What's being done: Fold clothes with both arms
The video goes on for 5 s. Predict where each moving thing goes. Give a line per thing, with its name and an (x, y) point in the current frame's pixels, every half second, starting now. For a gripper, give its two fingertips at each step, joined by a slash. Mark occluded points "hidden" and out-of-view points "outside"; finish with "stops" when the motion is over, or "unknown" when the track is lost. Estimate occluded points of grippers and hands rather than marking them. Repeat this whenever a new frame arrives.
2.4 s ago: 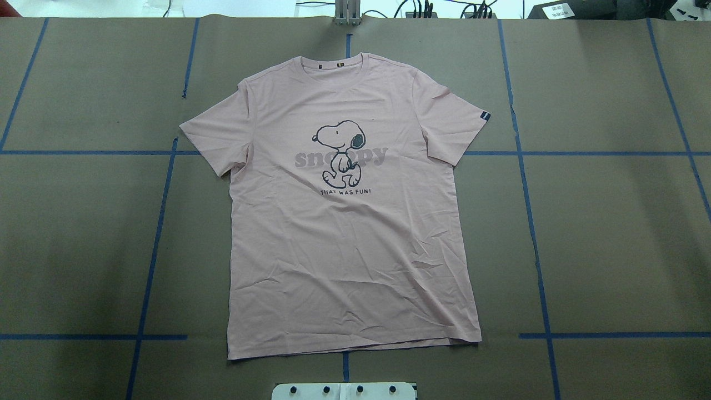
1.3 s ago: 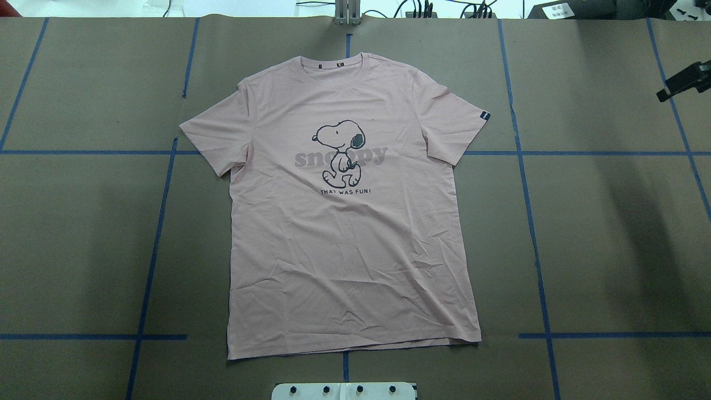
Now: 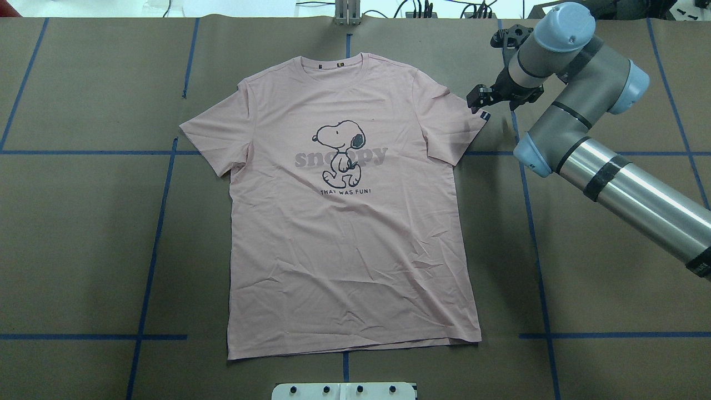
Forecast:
robot's left gripper: outside outside outside outside outside outside outside outside/(26, 64) (105, 87)/(145, 88) (158, 114)/(196, 114) (169, 125)/(203, 126)
robot's right gripper: (474, 111)/(509, 108) (467, 116)/(500, 113) (473, 119)/(492, 117) (476, 117)/(483, 116) (462, 104)/(462, 104) (410, 103)/(410, 103) (388, 102)/(389, 101) (375, 103)/(397, 101) (394, 108)/(434, 110) (457, 95)/(497, 96) (469, 91)/(509, 91)

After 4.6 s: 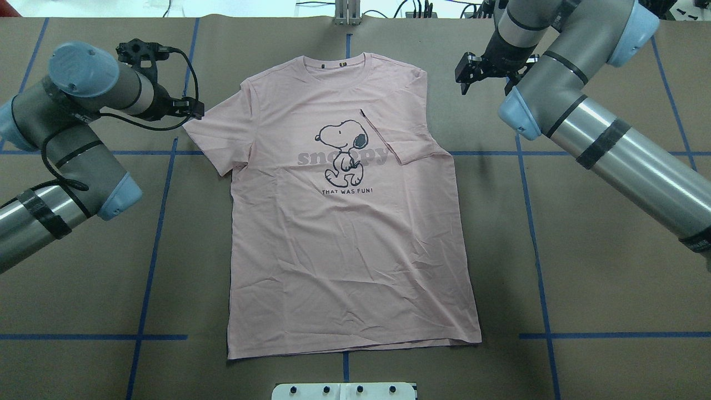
robot's left gripper: (162, 117)/(199, 117) (170, 127)/(203, 128) (178, 129)/(199, 130) (194, 127)/(195, 127) (246, 116)/(246, 116) (295, 122)/(296, 122) (297, 122)/(323, 113) (262, 152)/(302, 141) (218, 185)/(263, 178) (208, 191)/(253, 185) (208, 191)/(254, 185)
robot's right gripper: (463, 93)/(503, 94) (469, 90)/(509, 91) (470, 91)/(509, 91) (470, 92)/(510, 92) (472, 94)/(511, 94) (474, 96)/(513, 97) (470, 101)/(508, 101) (473, 160)/(513, 164) (467, 256)/(510, 265) (454, 314)/(498, 321) (458, 326)/(500, 332)

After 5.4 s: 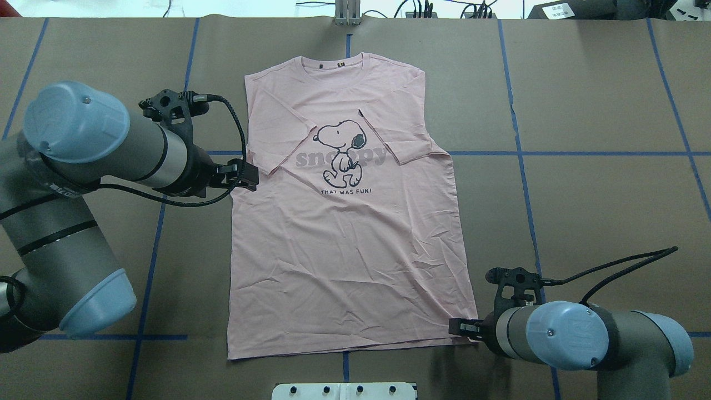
pink Snoopy T-shirt: (347, 216) (347, 216) (347, 216) (347, 216) (347, 216) (347, 216) (347, 216) (347, 216) (347, 216) (346, 218) (344, 231)
robot's left gripper: (207, 191)/(253, 185) (207, 191)/(253, 185) (208, 192)/(254, 186) (213, 236)/(258, 223) (213, 325)/(257, 305) (215, 353)/(255, 333) (216, 357)/(252, 338) (224, 355)/(246, 344) (234, 353)/(235, 353) (228, 354)/(229, 354) (219, 368)/(220, 368)
robot's right gripper: (458, 329)/(497, 335) (464, 333)/(488, 337) (474, 336)/(474, 337) (472, 327)/(473, 327) (470, 319)/(471, 319) (469, 316)/(470, 317) (468, 315)/(469, 316) (469, 315)/(470, 315) (470, 314)/(471, 315) (475, 312)/(476, 312) (498, 338)/(499, 338)

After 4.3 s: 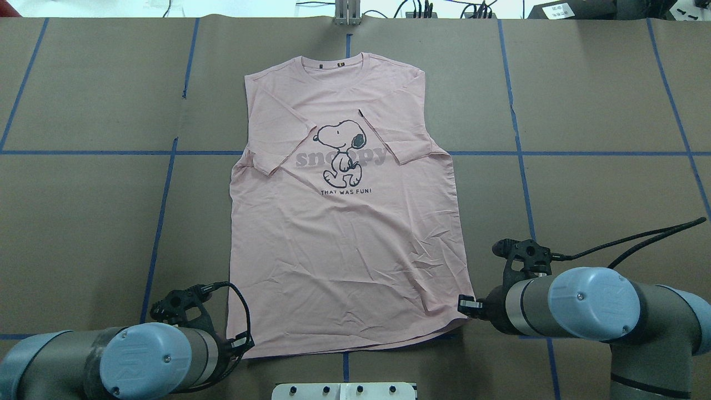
pink Snoopy T-shirt: (347, 216) (344, 224) (346, 247) (348, 258) (341, 211) (339, 190) (336, 181) (333, 175) stops
robot's left gripper: (232, 353)/(233, 353) (220, 358)/(221, 358) outside (207, 383)/(208, 382) (205, 261)/(206, 261) (208, 174)/(209, 174) (217, 124)/(217, 124) (214, 119)/(214, 119) (223, 113)/(224, 113) (217, 114)/(230, 111) (203, 112)/(241, 103)
robot's right gripper: (471, 313)/(472, 313) (489, 322)/(490, 322) (512, 373)/(513, 373) (505, 341)/(506, 341) (472, 209)/(473, 209) (451, 126)/(451, 125) (432, 102)/(433, 101) (435, 102)/(436, 102) (433, 99)/(434, 99) (427, 104)/(439, 103) (420, 125)/(457, 126)

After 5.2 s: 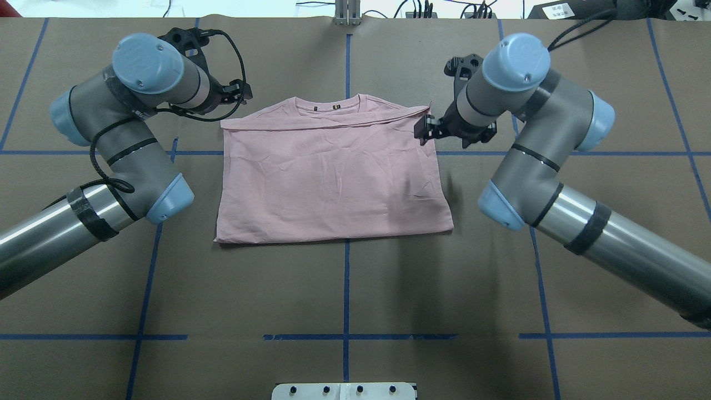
pink Snoopy T-shirt: (333, 174) (333, 174) (333, 174) (333, 174) (333, 174) (352, 187) (399, 239) (426, 273) stops
robot's left gripper: (205, 110)/(243, 100) (207, 106)/(246, 96) (209, 106)/(248, 95) (209, 107)/(248, 95) (209, 107)/(249, 96) (209, 107)/(249, 96) (211, 107)/(251, 96) (221, 118)/(261, 107) (247, 208)/(288, 191) (276, 298)/(314, 275) (277, 297)/(311, 275)
robot's right gripper: (423, 143)/(461, 146) (423, 193)/(463, 197) (425, 211)/(465, 214) (431, 219)/(457, 220) (443, 221)/(444, 221) (462, 236)/(463, 236) (510, 326)/(510, 326) outside (476, 331)/(522, 334) (479, 264)/(525, 272) (479, 257)/(525, 266)

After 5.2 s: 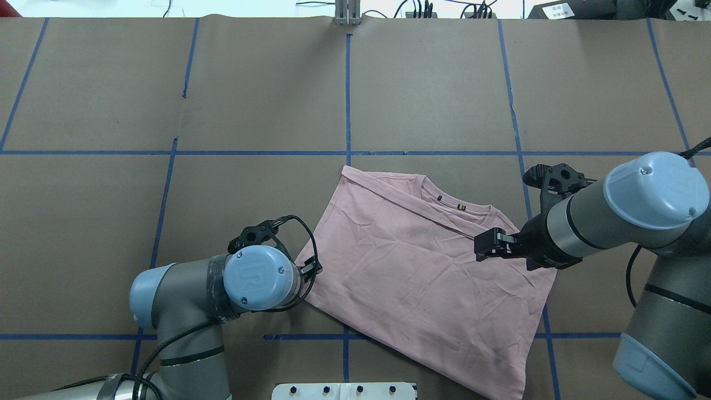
pink Snoopy T-shirt: (427, 276) (416, 268) (406, 261) (395, 254) (366, 225) (352, 204) (349, 197) stops
robot's left gripper: (276, 295)/(309, 274) (283, 287)/(299, 277) (285, 257)/(285, 257) (270, 194)/(270, 194) (272, 123)/(273, 122) (288, 89)/(289, 89) (278, 85)/(302, 77) (249, 133)/(285, 117) (244, 234)/(280, 209) (258, 300)/(292, 272) (259, 312)/(293, 283)
robot's right gripper: (479, 257)/(525, 265) (478, 257)/(525, 265) (477, 257)/(524, 265) (477, 257)/(523, 265) (478, 255)/(524, 264) (479, 252)/(525, 260) (473, 246)/(518, 255) (473, 240)/(519, 249) stops

